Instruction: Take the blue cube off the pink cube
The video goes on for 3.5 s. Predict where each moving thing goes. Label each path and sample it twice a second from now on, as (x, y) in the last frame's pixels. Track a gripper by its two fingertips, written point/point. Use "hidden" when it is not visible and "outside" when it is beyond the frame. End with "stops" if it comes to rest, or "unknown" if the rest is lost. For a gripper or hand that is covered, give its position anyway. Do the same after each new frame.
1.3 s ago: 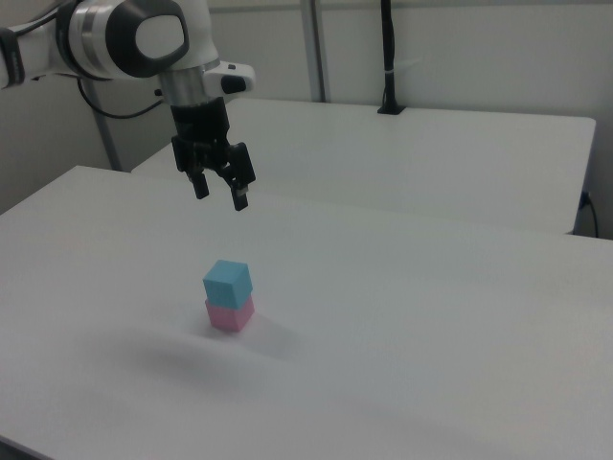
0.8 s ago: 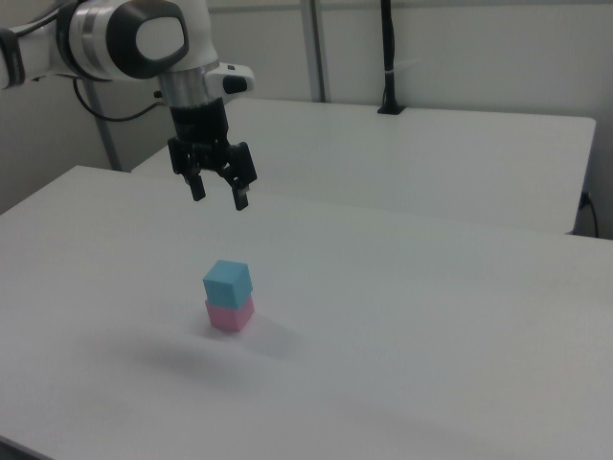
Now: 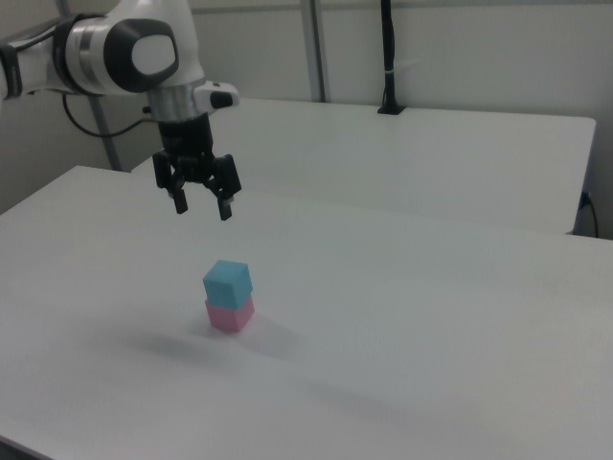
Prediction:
blue cube: (228, 284) (228, 282) (227, 281) (255, 281) (307, 281) (359, 281) stops
gripper: (229, 219)/(188, 213) (238, 256)/(197, 253) (248, 283)/(208, 280) (265, 248)/(238, 245) (347, 261)/(321, 259) (378, 282)/(350, 280) (385, 252)/(347, 248) (281, 198)/(243, 187)

